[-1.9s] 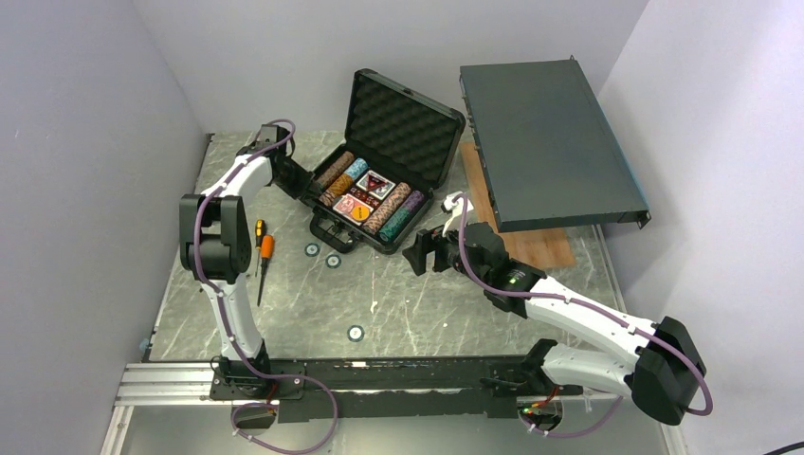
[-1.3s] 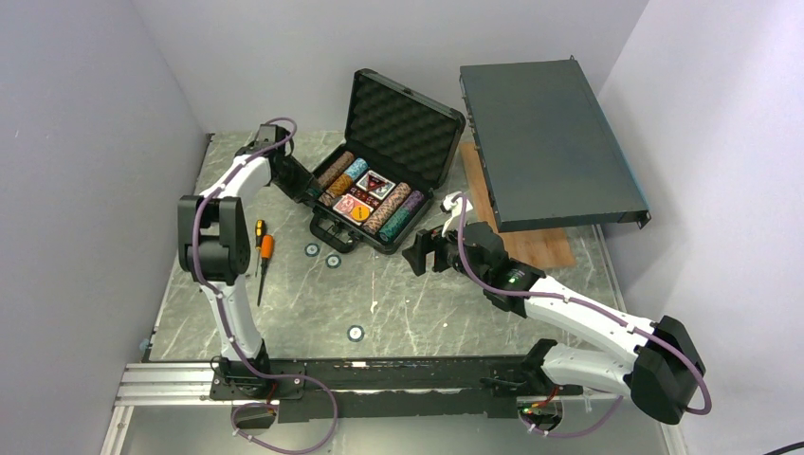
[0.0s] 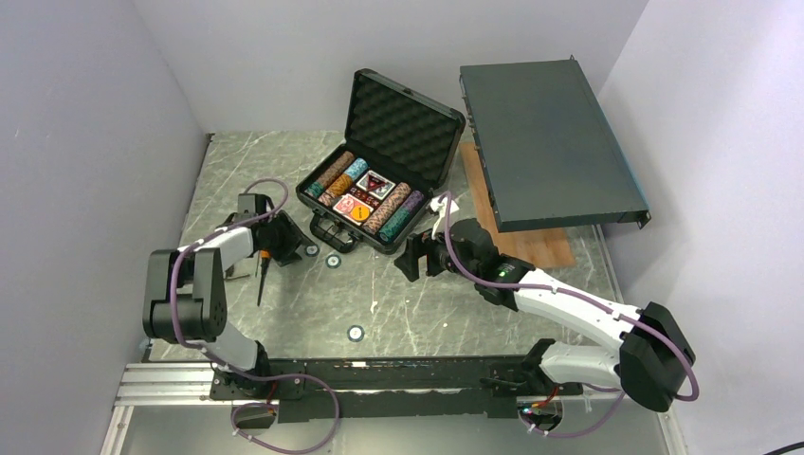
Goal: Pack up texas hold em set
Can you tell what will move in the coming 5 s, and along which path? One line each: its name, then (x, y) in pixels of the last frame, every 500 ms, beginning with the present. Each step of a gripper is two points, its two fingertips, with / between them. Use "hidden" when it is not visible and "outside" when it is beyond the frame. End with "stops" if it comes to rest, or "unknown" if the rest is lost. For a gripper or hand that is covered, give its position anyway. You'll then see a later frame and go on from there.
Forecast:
green and white poker chip: (312, 249) (314, 250) (319, 254) hidden (325, 264) hidden hidden hidden hidden hidden hidden
green and white poker chip: (333, 260) (333, 260) (333, 260) (345, 272) (349, 277) hidden hidden hidden hidden (340, 274) (340, 274)
robot's left gripper: (301, 256)/(313, 243) (306, 244)/(318, 235) (314, 246)/(321, 241) (340, 261)/(349, 256) (322, 264)/(337, 258) (327, 262)/(341, 257) (323, 283)/(339, 276) (269, 269)/(290, 258) (261, 279)/(283, 267) (277, 281)/(302, 269) (323, 278)/(335, 267)
robot's right gripper: (396, 260)/(422, 247) (395, 262)/(421, 248) (394, 263)/(420, 250) (394, 265)/(420, 252) (389, 271)/(415, 257) (383, 277)/(408, 263) (368, 275)/(394, 260) (349, 285)/(372, 269) (349, 282)/(361, 272) (353, 283)/(363, 275) (366, 283)/(376, 275)

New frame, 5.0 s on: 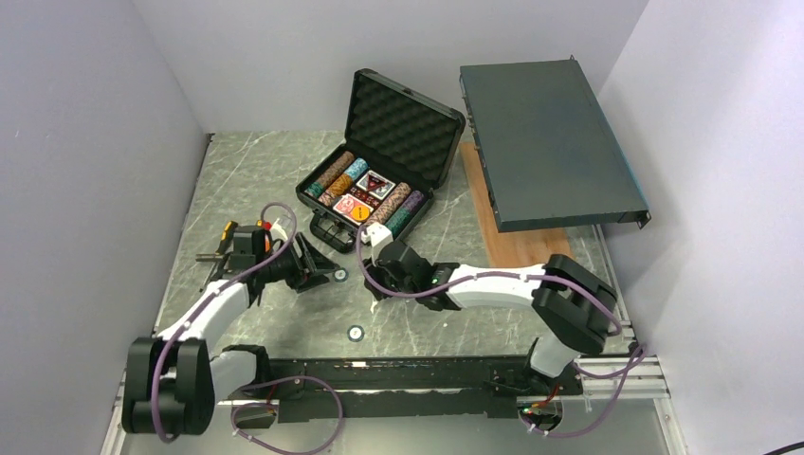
robot's left gripper: (328, 278)/(339, 267) (360, 277)/(364, 270) (370, 277)/(370, 276) (370, 258)/(370, 258) (378, 220)/(378, 220) (379, 233)/(379, 233) (375, 233)/(381, 225) (326, 247)/(349, 237) (273, 268)/(297, 257) (260, 274)/(286, 263) (263, 274)/(289, 263)
robot's right gripper: (366, 283)/(376, 275) (361, 282)/(370, 273) (364, 283)/(373, 273) (375, 275)/(397, 258) (415, 260)/(445, 246) (420, 261)/(452, 247) (421, 263)/(452, 248) (389, 292)/(418, 271) (348, 330)/(368, 309) (346, 341)/(360, 324) (351, 336)/(360, 325)

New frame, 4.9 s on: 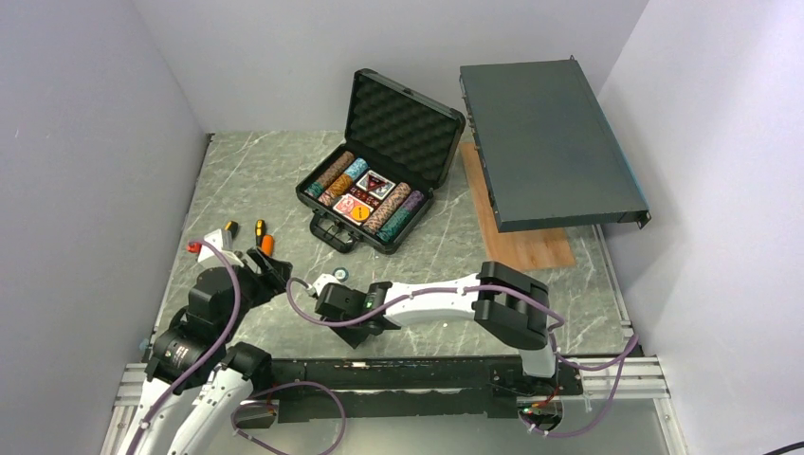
green and white poker chip: hidden (367, 312) (367, 312) (367, 312) (367, 312) (367, 312) (366, 312) (364, 313) (364, 313) (361, 298) (367, 290)
robot's left gripper: (262, 274)/(289, 263) (277, 275)/(303, 263) (327, 289)/(350, 281) (358, 307)/(375, 300) (357, 311)/(377, 303) (356, 315)/(374, 307) (355, 316)/(374, 308) (355, 317)/(371, 310) (357, 315)/(370, 309) (356, 300)/(367, 294) (364, 291)/(373, 282)
robot's right gripper: (351, 337)/(359, 326) (380, 321)/(383, 317) (390, 289)/(404, 280) (396, 286)/(415, 275) (403, 286)/(422, 275) (405, 286)/(424, 276) (406, 287)/(425, 276) (406, 287)/(425, 276) (406, 289)/(425, 278) (391, 294)/(409, 283) (375, 295)/(387, 287)

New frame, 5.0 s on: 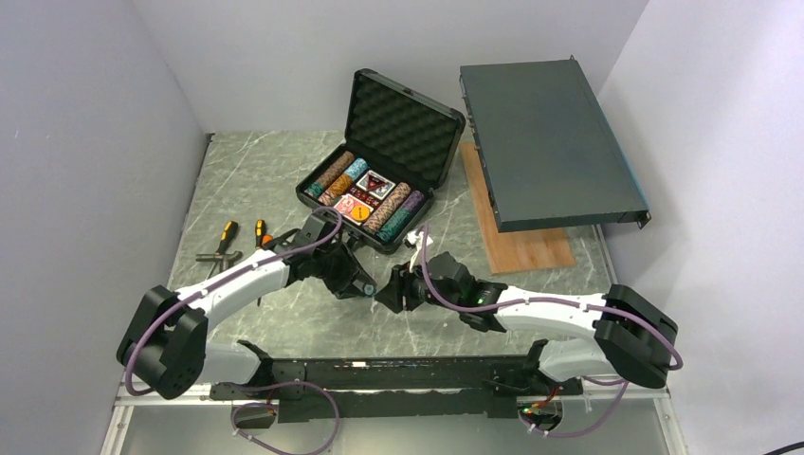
robot's left gripper: (364, 292)/(374, 283) (369, 294)/(378, 284) (361, 295)/(374, 282) (310, 273)/(335, 262) (308, 287)/(334, 279) (310, 288)/(336, 280) (313, 290)/(338, 282) stops
robot's right gripper: (375, 296)/(387, 288) (367, 296)/(377, 290) (373, 289)/(373, 288) (377, 225)/(377, 225) (379, 232)/(379, 232) (382, 229)/(382, 228) (381, 231)/(381, 231) (384, 237)/(384, 237) (380, 240)/(380, 239) (386, 236)/(386, 236) (375, 237)/(391, 222)

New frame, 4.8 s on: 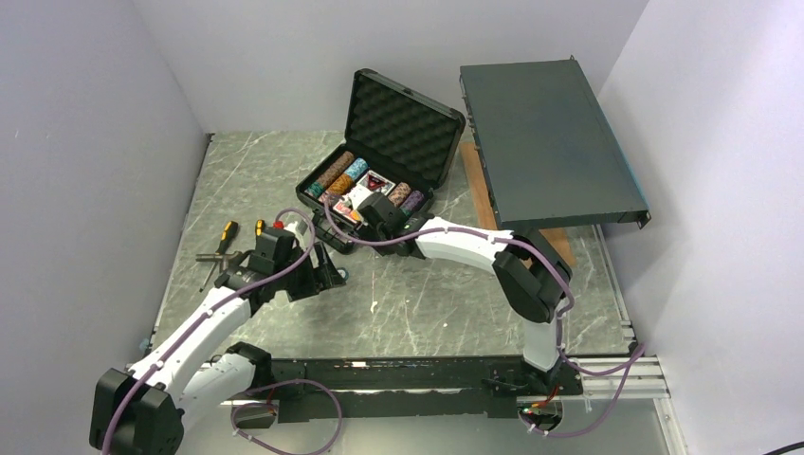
robot's left gripper: (319, 290)/(343, 281) (328, 271)/(349, 265) (324, 273)/(346, 270) (327, 273)/(349, 271) (335, 272)/(349, 271) (338, 271)/(350, 269) (350, 271)/(358, 264) (360, 269)/(365, 261) (354, 269)/(361, 257) (299, 261)/(319, 249) (297, 271)/(321, 262)
robot's right gripper: (379, 241)/(391, 227) (389, 245)/(410, 231) (402, 262)/(424, 247) (401, 265)/(422, 249) (401, 265)/(422, 249) (392, 267)/(413, 253) (367, 280)/(387, 268) (357, 273)/(371, 265) (361, 265)/(362, 265) (369, 238)/(369, 238) (374, 236)/(374, 236)

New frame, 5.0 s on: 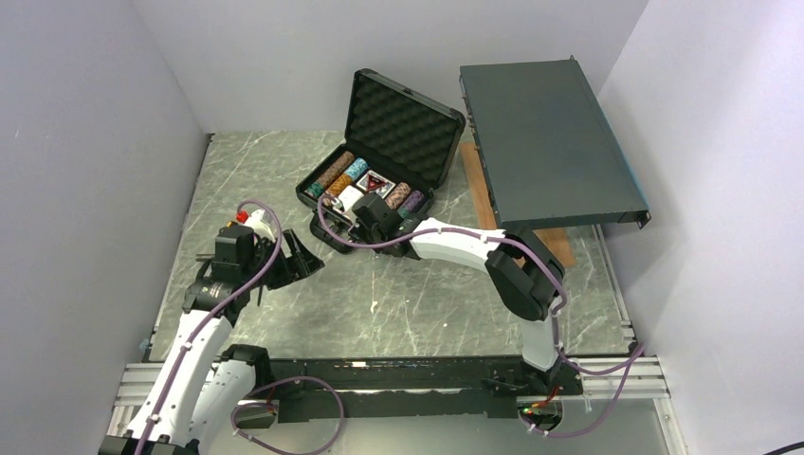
robot's left gripper: (298, 271)/(322, 262) (301, 273)/(324, 264) (301, 272)/(324, 263) (304, 273)/(327, 265) (265, 213)/(299, 224) (259, 211)/(294, 217) (280, 236)/(310, 236) (282, 246)/(312, 246) (285, 247)/(314, 248) stops
robot's right gripper: (374, 236)/(374, 235) (378, 234)/(378, 234) (378, 237)/(381, 234) (387, 225)/(397, 216) (474, 190)/(518, 178) (447, 182)/(492, 172) (394, 135)/(424, 115) (415, 124)/(431, 102) (418, 119)/(432, 100) (432, 107)/(445, 91) (433, 105)/(435, 102)

